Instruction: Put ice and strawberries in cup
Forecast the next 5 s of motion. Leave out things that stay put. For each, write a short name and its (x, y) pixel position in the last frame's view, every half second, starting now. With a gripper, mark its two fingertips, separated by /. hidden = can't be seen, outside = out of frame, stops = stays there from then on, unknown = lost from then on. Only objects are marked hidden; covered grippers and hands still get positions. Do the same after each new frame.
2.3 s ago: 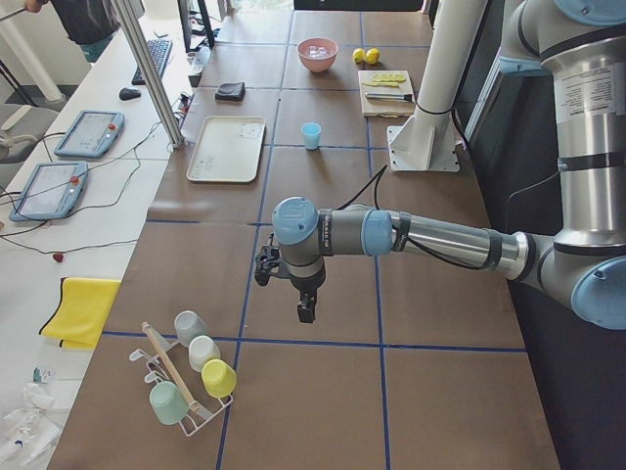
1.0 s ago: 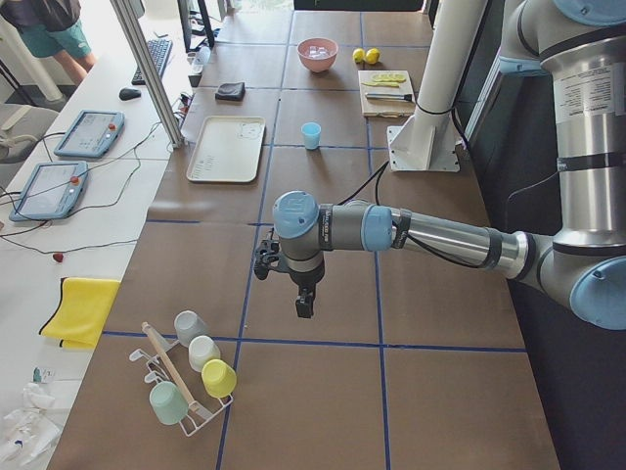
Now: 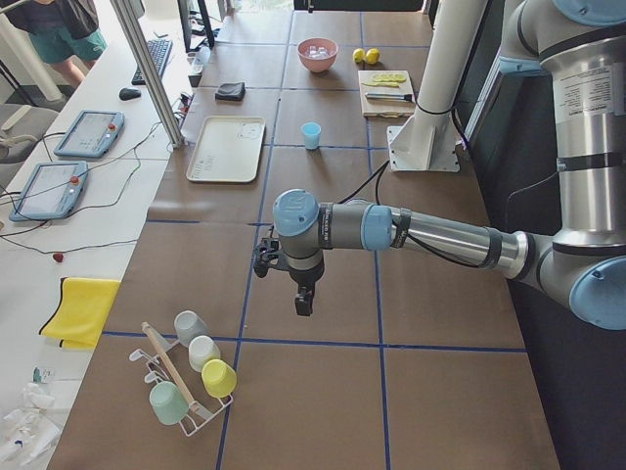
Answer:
clear ice cube: (324, 52) (324, 52) (324, 52) (324, 52) (324, 52) (323, 51) (315, 44) (306, 37) (305, 49) (308, 72) (310, 96)
robot's right gripper: (310, 10)/(306, 3) (318, 28)/(315, 22) (324, 43)/(320, 35) (325, 48)/(322, 41) (325, 49)/(323, 44) (324, 47)/(323, 45) (315, 31)/(314, 29) (306, 28)/(305, 26) (297, 43)/(296, 41) (303, 66)/(303, 63) (311, 97)/(311, 93)

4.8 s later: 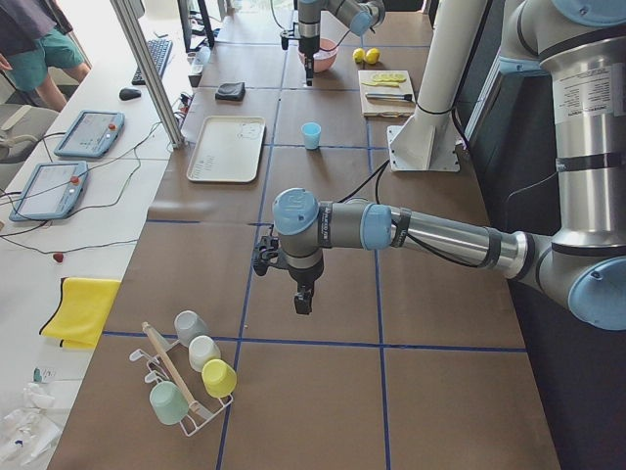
clear ice cube: (309, 85) (311, 111) (313, 121) (315, 127) hidden hidden hidden hidden hidden hidden hidden
robot's right gripper: (309, 83)/(308, 80) (311, 110)/(311, 107) (313, 123)/(313, 119) (315, 125)/(315, 121) (315, 128)/(314, 116) (312, 125)/(311, 111) (299, 99)/(298, 86) (290, 66)/(287, 55) (295, 42)/(289, 32) (306, 25)/(298, 16) (311, 32)/(302, 24)

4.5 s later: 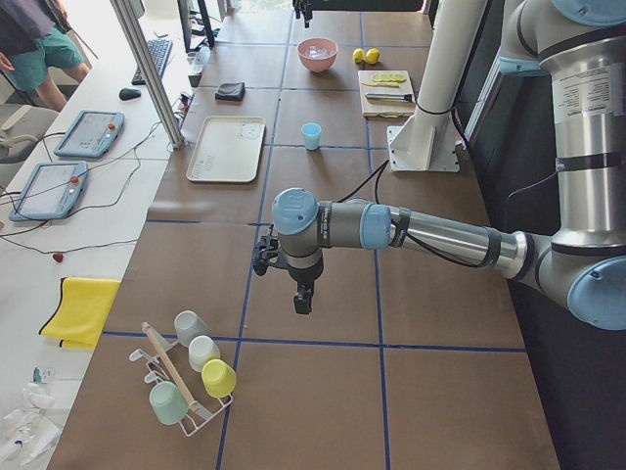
clear ice cube: (316, 56) (316, 56) (316, 56) (316, 56) (316, 56) (316, 56) (316, 56) (316, 56) (314, 52) (309, 42) (305, 32)
robot's right gripper: (306, 25)/(298, 16) (311, 33)/(302, 25) (313, 46)/(303, 39) (315, 50)/(304, 43) (317, 54)/(307, 46) (318, 55)/(308, 48) (319, 54)/(311, 48) (317, 54)/(313, 51) (316, 52)/(312, 50) (310, 39)/(306, 36) (307, 22)/(305, 18)

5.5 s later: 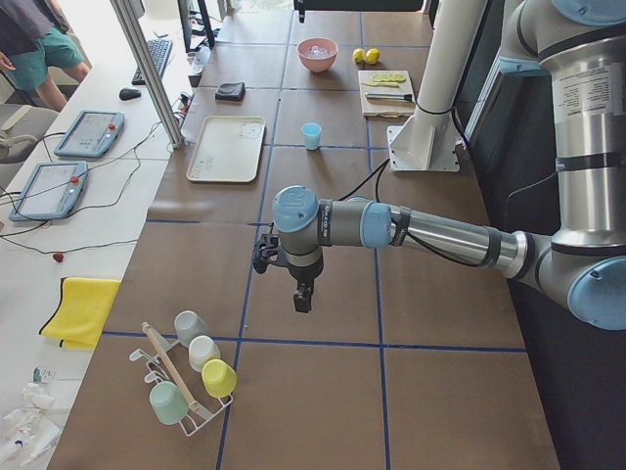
clear ice cube: (301, 23) (303, 52) (305, 81) (308, 96) (311, 111) (313, 124) hidden hidden hidden hidden hidden
robot's right gripper: (301, 20)/(302, 17) (298, 44)/(299, 41) (305, 78)/(306, 75) (307, 103)/(308, 99) (312, 117)/(313, 112) (314, 122)/(315, 117) (314, 124)/(315, 115) (313, 124)/(316, 109) (305, 111)/(308, 98) (299, 77)/(297, 65) (303, 48)/(298, 37)

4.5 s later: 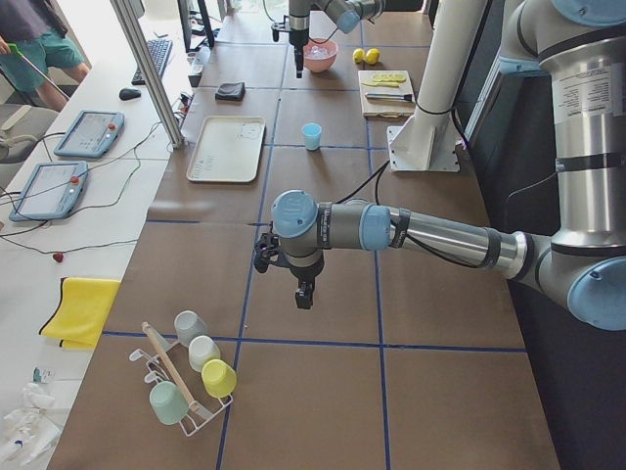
clear ice cube: (318, 53) (318, 53) (318, 53) (318, 53) (318, 53) (318, 53) (318, 53) (318, 53) (316, 51) (311, 45) (306, 39)
robot's right gripper: (299, 76)/(297, 64) (303, 47)/(298, 37) (315, 41)/(309, 32) (319, 45)/(312, 36) (318, 46)/(311, 38) (318, 46)/(311, 37) (318, 47)/(311, 38) (318, 49)/(312, 40) (318, 49)/(314, 44) (316, 48)/(314, 46) (309, 38)/(307, 35)

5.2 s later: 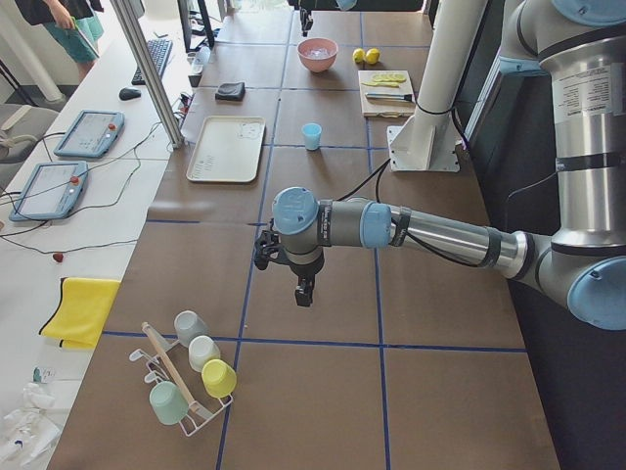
clear ice cube: (304, 36) (303, 62) (301, 87) (302, 108) (308, 118) (313, 126) hidden hidden hidden hidden hidden
robot's left gripper: (309, 300)/(316, 267) (309, 300)/(316, 267) (309, 300)/(316, 267) (310, 301)/(317, 268) (310, 301)/(317, 268) (310, 301)/(317, 268) (310, 301)/(317, 268) (309, 299)/(316, 266) (299, 288)/(309, 256) (283, 274)/(295, 243) (278, 266)/(291, 236)
robot's right gripper: (304, 33)/(303, 31) (293, 43)/(292, 41) (297, 79)/(297, 76) (302, 112)/(303, 108) (312, 123)/(312, 119) (313, 124)/(314, 120) (312, 126)/(313, 114) (297, 113)/(299, 99) (277, 77)/(276, 65) (275, 36)/(270, 26) (293, 7)/outside

